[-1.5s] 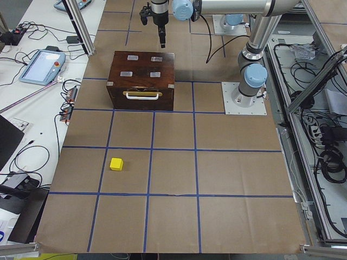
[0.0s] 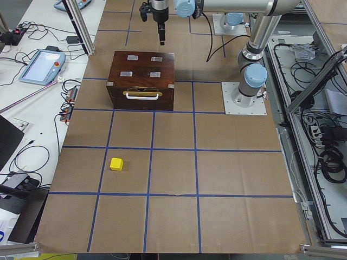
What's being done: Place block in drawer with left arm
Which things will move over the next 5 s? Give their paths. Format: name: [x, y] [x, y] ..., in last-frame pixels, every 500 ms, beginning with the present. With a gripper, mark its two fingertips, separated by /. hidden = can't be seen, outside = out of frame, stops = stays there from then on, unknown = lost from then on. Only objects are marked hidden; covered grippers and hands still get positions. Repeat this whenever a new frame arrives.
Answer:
robot's left gripper: [163, 46]/[162, 35] [163, 46]/[162, 35] [164, 48]/[162, 37] [164, 57]/[160, 46] [156, 77]/[156, 64] [147, 96]/[147, 82] [139, 110]/[140, 95] [140, 116]/[140, 100] [140, 114]/[140, 98] stops

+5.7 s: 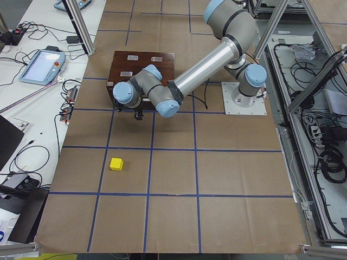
wooden drawer with white handle: [141, 88] [141, 92] [140, 96] [140, 100] [139, 104] [139, 107] stops
robot's left gripper: [142, 115]/[142, 100] [144, 121]/[144, 105] [146, 127]/[146, 111] [147, 134]/[146, 118] [149, 138]/[147, 122] [149, 142]/[147, 126] [147, 144]/[145, 127] [135, 150]/[134, 132] [119, 165]/[121, 147] [109, 168]/[113, 151] [111, 168]/[116, 152]

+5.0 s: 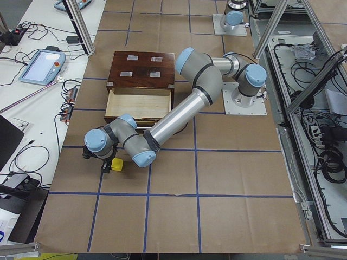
yellow block: [117, 164] [117, 164] [117, 164] [116, 163] [123, 144] [130, 123] [137, 103] [138, 103] [138, 105] stops
robot's left gripper: [111, 168]/[115, 152] [114, 171]/[119, 155] [115, 171]/[119, 157] [115, 169]/[118, 159] [116, 152]/[119, 142] [130, 118]/[132, 107] [136, 107]/[137, 98] [136, 110]/[138, 101] stops

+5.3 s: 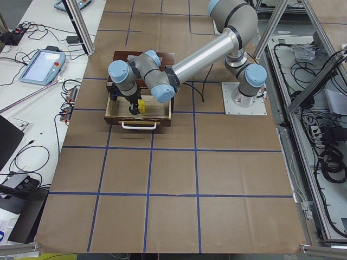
robot's left gripper: [139, 112]/[140, 100] [136, 110]/[139, 96] [137, 96]/[140, 82] [149, 69]/[149, 57] [159, 50]/[159, 39] [168, 49]/[168, 39] [168, 48]/[167, 38] [165, 49]/[164, 39] stops

